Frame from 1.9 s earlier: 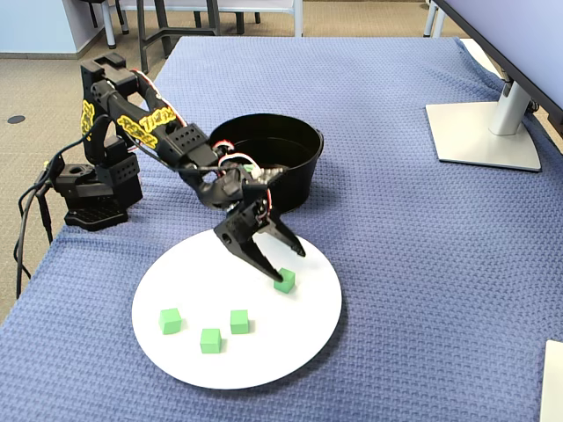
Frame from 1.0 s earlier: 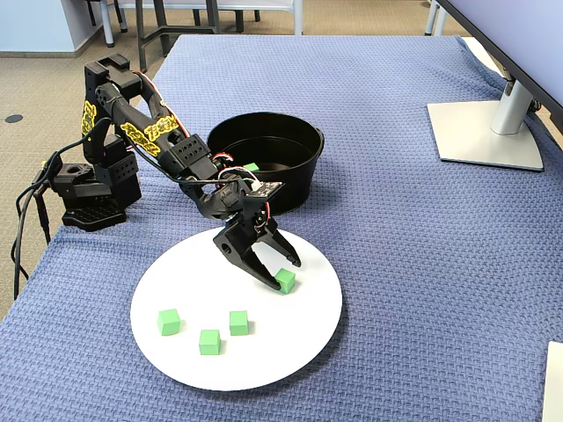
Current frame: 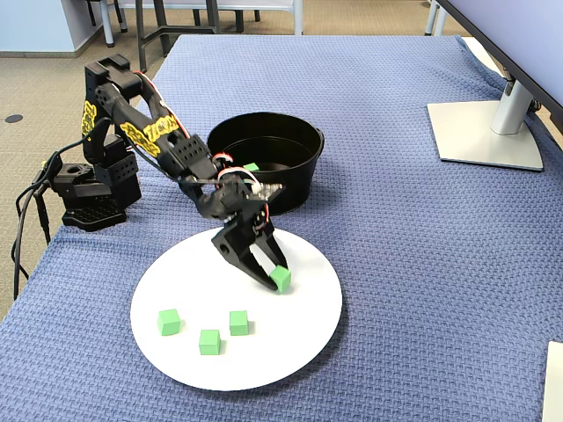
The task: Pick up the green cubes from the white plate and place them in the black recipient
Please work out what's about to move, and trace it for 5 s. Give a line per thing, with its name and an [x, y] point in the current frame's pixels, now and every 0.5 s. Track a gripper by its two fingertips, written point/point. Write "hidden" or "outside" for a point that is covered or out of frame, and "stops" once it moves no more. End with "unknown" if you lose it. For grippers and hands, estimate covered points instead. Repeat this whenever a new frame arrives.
green cube: [281, 279] [248, 208] [247, 161] [257, 135] [289, 172] stops
gripper: [281, 289]/[283, 287] [248, 218]/[251, 216] [244, 117]/[246, 115] [246, 123]/[257, 109] [263, 142]/[286, 118] [235, 245]/[268, 222] [235, 281]/[264, 265] [220, 310]/[244, 304] [218, 322]/[240, 317] [224, 332]/[244, 327] [229, 337]/[249, 332]

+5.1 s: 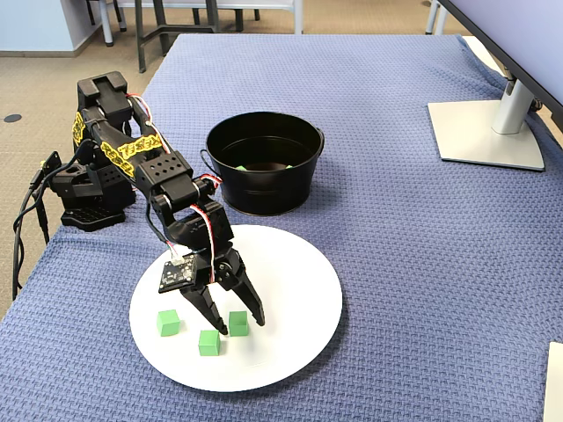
green cube: [238, 323] [238, 323] [235, 323] [230, 319] [217, 272] [234, 177] [256, 136] [277, 162] stops
gripper: [231, 337]/[252, 331] [232, 337]/[248, 333] [232, 337]/[238, 335] [232, 335]/[235, 334] [210, 292]/[213, 291] [237, 182]/[239, 181] [255, 138]/[258, 135] [257, 139]/[276, 120] [220, 261]/[249, 244] [191, 321]/[221, 311] [190, 338]/[220, 329]

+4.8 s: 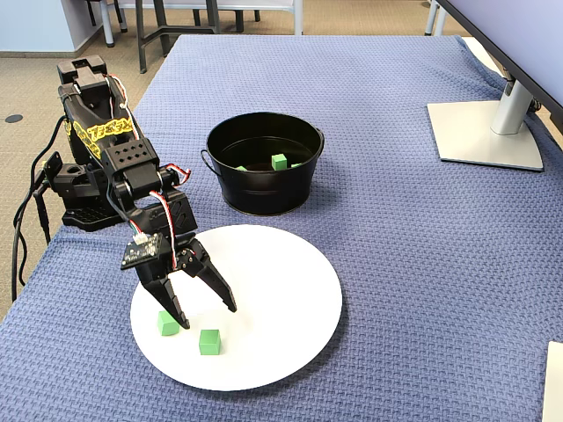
green cube: [209, 342] [206, 342] [202, 341] [199, 341] [193, 321] [206, 272] [237, 196] [252, 145] [279, 170] stops
gripper: [192, 332]/[223, 322] [192, 346]/[218, 339] [194, 353]/[214, 347] [195, 352]/[201, 350] [194, 350]/[198, 349] [195, 288]/[199, 287] [250, 186]/[252, 184] [254, 150]/[256, 148] [250, 144]/[271, 126] [227, 254]/[251, 251] [195, 275]/[214, 276]

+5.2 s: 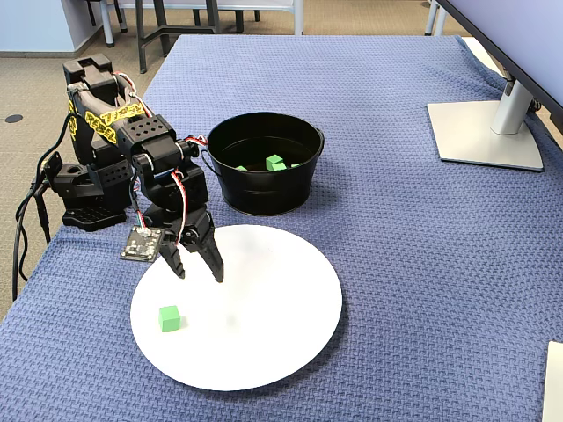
gripper: [187, 281]/[209, 283] [166, 293]/[188, 297] [161, 301]/[181, 307] [156, 312]/[175, 318] [156, 318]/[174, 323] [160, 321]/[185, 319] [161, 319]/[185, 314] [156, 312]/[177, 308] [159, 318]/[180, 313] [161, 327]/[183, 322] [164, 327]/[168, 326]

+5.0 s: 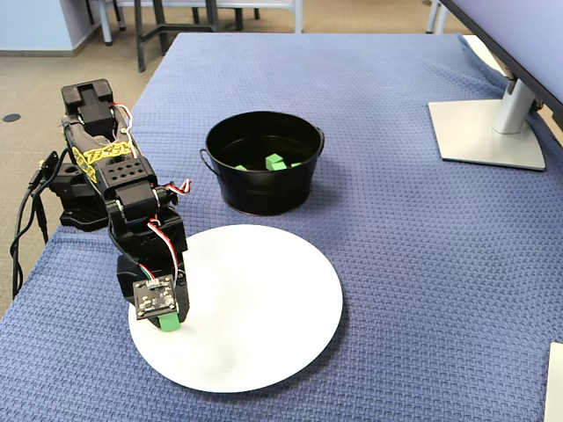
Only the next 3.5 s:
green cube: [168, 318] [167, 274] [176, 216] [220, 146] [248, 133] hidden hidden hidden
gripper: [164, 327]/[168, 326] [158, 319]/[162, 318] [172, 227]/[176, 227] [226, 147]/[229, 145] [252, 135]/[254, 134] [251, 137]/[273, 121] [201, 148]/[214, 139] [185, 176]/[187, 175]

